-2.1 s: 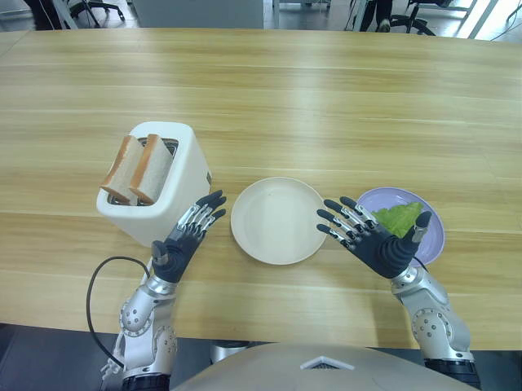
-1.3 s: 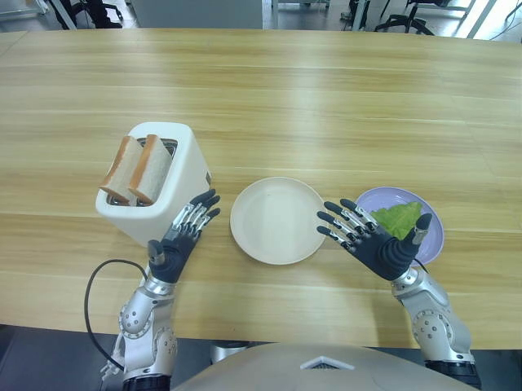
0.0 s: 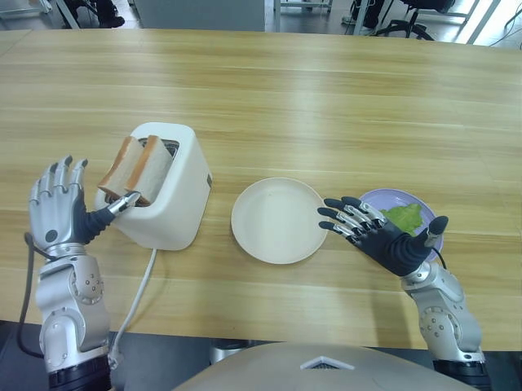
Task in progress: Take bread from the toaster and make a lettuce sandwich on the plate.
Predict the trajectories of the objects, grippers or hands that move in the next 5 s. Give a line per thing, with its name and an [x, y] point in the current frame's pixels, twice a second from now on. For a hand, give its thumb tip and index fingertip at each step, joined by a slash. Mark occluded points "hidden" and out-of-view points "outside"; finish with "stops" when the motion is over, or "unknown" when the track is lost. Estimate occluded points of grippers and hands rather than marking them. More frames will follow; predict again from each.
white bread slice: [127, 172] [133, 166] [134, 141] [114, 83] [223, 127] [278, 203] [272, 209] [274, 215] stops
white bread slice: [152, 173] [160, 170] [169, 168] [170, 164] stops
green lettuce leaf: [398, 225] [402, 225] [405, 228] [400, 233] [400, 229] [399, 228] [404, 235] [409, 238] [408, 239] [408, 233] [399, 222]
beige plate: [280, 221] [283, 220] [287, 219] [289, 216] [288, 215] [286, 214] [284, 213] [275, 211] stops
purple plate: [399, 229] [403, 229] [408, 231] [408, 230] [407, 227] [407, 226] [414, 232] [418, 234] [419, 235] [419, 231] [414, 234]
left robot hand: [139, 194]/[86, 160] [129, 181]/[101, 172] [124, 144]/[102, 136] [71, 73]/[40, 70] [181, 102]/[159, 93] [271, 179]/[263, 170] [265, 179]/[254, 159] [260, 170]/[240, 122] [197, 178]/[149, 112] [160, 187]/[99, 120] [155, 190]/[99, 136]
right robot hand: [445, 218]/[342, 199] [463, 216]/[346, 194] [443, 215]/[346, 188] [365, 210]/[362, 168] [390, 232]/[398, 191] [401, 246]/[403, 214] [410, 235]/[404, 212] [413, 222]/[406, 205] [417, 240]/[408, 215] [410, 252]/[410, 216] [403, 236]/[403, 205]

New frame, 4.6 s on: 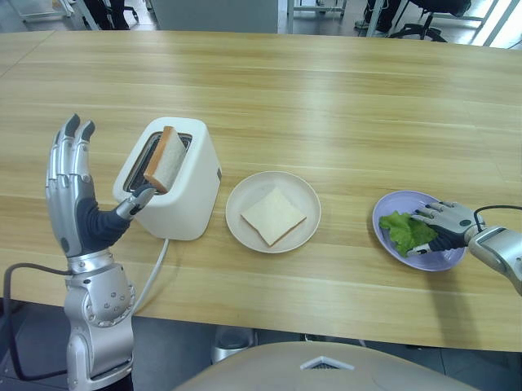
white bread slice: [274, 216] [274, 216] [274, 216] [275, 215] [276, 214] [276, 213] [275, 213] [276, 212] [279, 210] stops
white bread slice: [168, 162] [168, 162] [168, 161] [170, 161] [173, 159] [172, 156] [170, 153] [173, 152] [177, 150] [183, 147] [176, 128]
green lettuce leaf: [409, 232] [397, 219] [385, 206] [351, 199] [302, 196] [275, 201] [268, 208] [269, 205] [269, 197] [264, 187] [262, 187]
beige plate: [273, 211] [273, 211] [273, 211] [274, 210] [275, 210] [275, 209] [275, 207] [277, 207] stops
purple plate: [419, 231] [412, 235] [406, 240] [404, 241] [406, 241] [406, 239] [407, 239] [409, 239] stops
left robot hand: [154, 189]/[92, 122] [155, 190]/[101, 140] [155, 191]/[109, 157] [167, 185]/[128, 156] [184, 174]/[155, 143] [179, 165]/[159, 138] [171, 160]/[144, 132] [182, 163]/[136, 130] [184, 166]/[148, 142] [182, 159]/[159, 148] [163, 129]/[143, 132]
right robot hand: [408, 253]/[411, 216] [402, 231]/[402, 202] [397, 209]/[392, 188] [365, 198]/[358, 181] [315, 195]/[307, 179] [287, 200]/[279, 185] [279, 209]/[272, 193] [275, 217]/[270, 190] [270, 217]/[265, 175] [275, 205]/[267, 157] [272, 209]/[268, 167]

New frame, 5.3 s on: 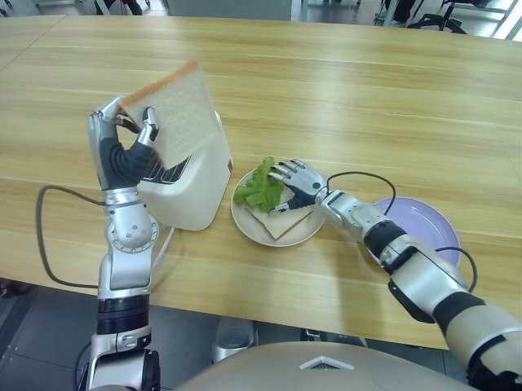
white bread slice: [172, 115] [168, 135] [169, 147] [169, 158] [171, 159] [203, 173] [240, 188] [273, 201] [260, 191] [277, 215] [276, 206]
green lettuce leaf: [260, 187] [262, 188] [265, 189] [267, 191] [272, 201] stops
left robot hand: [150, 109]/[132, 121] [144, 115]/[126, 129] [143, 123]/[124, 136] [142, 130]/[123, 143] [146, 131]/[125, 144] [185, 145]/[167, 151] [229, 160]/[215, 159] [269, 174]/[258, 167] [241, 165]/[230, 168] [262, 191]/[252, 190] [260, 184]/[250, 182]
right robot hand: [270, 212]/[269, 173] [271, 209]/[267, 179] [277, 204]/[269, 183] [282, 200]/[271, 187] [285, 212]/[276, 199] [302, 217]/[291, 188] [321, 222]/[308, 173] [337, 230]/[321, 163] [311, 279]/[281, 221] [295, 280]/[265, 225] [297, 272]/[270, 220]

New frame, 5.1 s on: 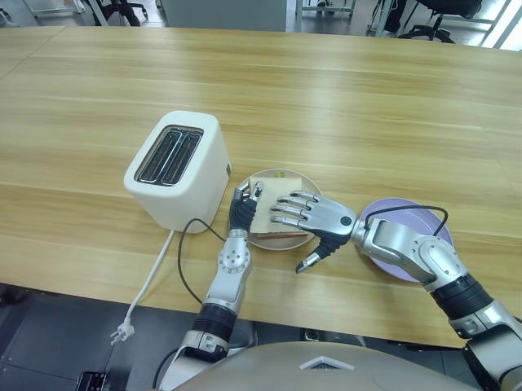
white bread slice: [280, 216] [280, 217] [283, 219] [290, 222] [292, 224] [293, 225] [294, 227] [295, 227] [296, 224] [297, 210] [299, 196]
white bread slice: [276, 205] [276, 204] [278, 206] [283, 213] [285, 213] [286, 211] [285, 209] [288, 209] [289, 207] [292, 193] [295, 179]
green lettuce leaf: [274, 204] [277, 203] [280, 204] [285, 209] [288, 211] [290, 212] [292, 213] [294, 213] [295, 211] [298, 198] [300, 184]
beige plate: [277, 209] [277, 210] [279, 212] [286, 216] [287, 218] [288, 219] [288, 220] [291, 221] [292, 218] [296, 204] [299, 189]
left robot hand: [259, 183]/[250, 181] [261, 183]/[251, 181] [262, 181]/[244, 162] [261, 176]/[227, 113] [250, 184]/[226, 130] [235, 195]/[228, 164] [228, 215]/[233, 195] [241, 257]/[247, 228] [252, 272]/[260, 265] [261, 250]/[268, 241] [271, 228]/[275, 217]
right robot hand: [297, 270]/[271, 219] [294, 260]/[273, 215] [297, 249]/[278, 214] [310, 236]/[287, 219] [313, 233]/[290, 218] [315, 231]/[292, 216] [317, 225]/[292, 197] [330, 267]/[295, 224] [320, 280]/[314, 278] [311, 268]/[304, 263] [302, 256]/[295, 247]

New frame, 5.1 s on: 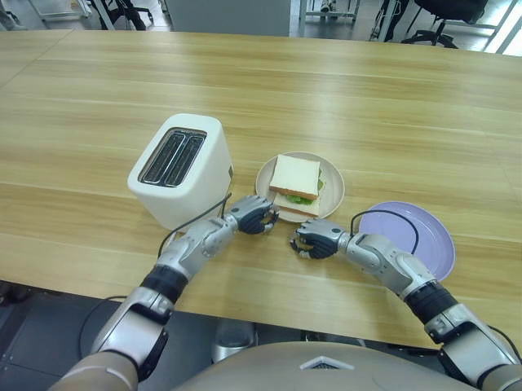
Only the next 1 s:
white bread slice: [299, 193] [299, 182] [294, 179]
white bread slice: [295, 177] [295, 166] [291, 164]
green lettuce leaf: [301, 182] [300, 171] [296, 169]
beige plate: [300, 187] [300, 175] [295, 173]
left robot hand: [272, 223]/[277, 213] [283, 227]/[285, 204] [210, 254]/[242, 191]
right robot hand: [300, 253]/[293, 244] [293, 245]/[285, 225] [315, 239]/[278, 196]

